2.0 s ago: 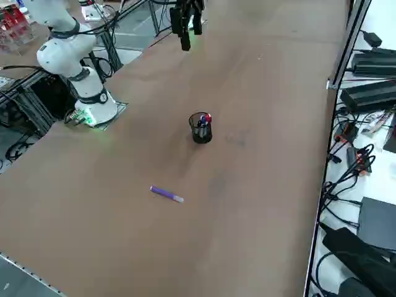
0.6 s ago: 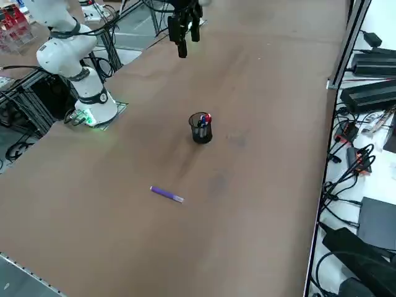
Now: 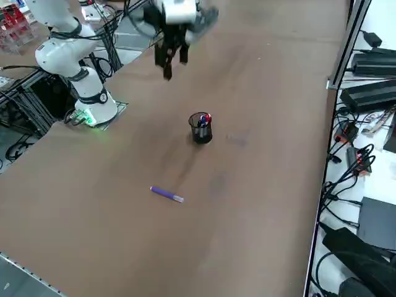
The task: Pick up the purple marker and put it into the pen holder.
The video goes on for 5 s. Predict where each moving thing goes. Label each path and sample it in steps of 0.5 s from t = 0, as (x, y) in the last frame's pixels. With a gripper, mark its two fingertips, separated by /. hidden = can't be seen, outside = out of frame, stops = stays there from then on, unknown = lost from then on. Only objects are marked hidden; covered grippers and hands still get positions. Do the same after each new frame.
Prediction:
purple marker: (167, 194) (167, 194) (167, 194) (167, 194) (167, 194) (167, 194) (167, 194) (168, 194) (168, 194) (175, 173) (183, 144)
gripper: (168, 79)/(184, 63) (170, 143)/(187, 125) (175, 183)/(191, 164) (172, 199)/(188, 180) (170, 206)/(185, 187) (170, 206)/(183, 190) (172, 204)/(182, 192) (173, 204)/(182, 193) (177, 201)/(179, 198) (186, 195)/(188, 192) (202, 148)/(204, 146)

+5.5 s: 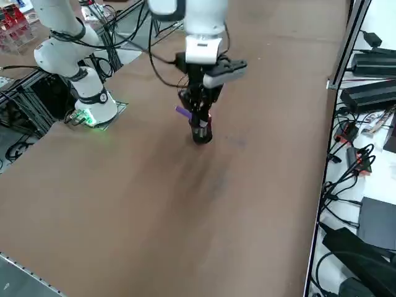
purple marker: (191, 116) (190, 107) (184, 101) (182, 100) (187, 103) (190, 105) (192, 108) (197, 123) (198, 127) stops
gripper: (198, 123)/(201, 122) (195, 111)/(199, 112) (179, 100)/(183, 103) (178, 95)/(181, 98) (183, 98)/(185, 100) (185, 101)/(188, 103) (188, 100)/(190, 102) (187, 97)/(197, 102) (185, 91)/(203, 102) (189, 86)/(208, 100) (192, 87)/(214, 97)

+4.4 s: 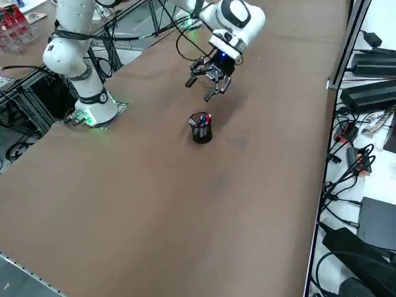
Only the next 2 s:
gripper: (187, 86)/(206, 101) (192, 86)/(213, 98) (190, 95)/(212, 96) (198, 95)/(214, 84) (213, 62)/(223, 47)

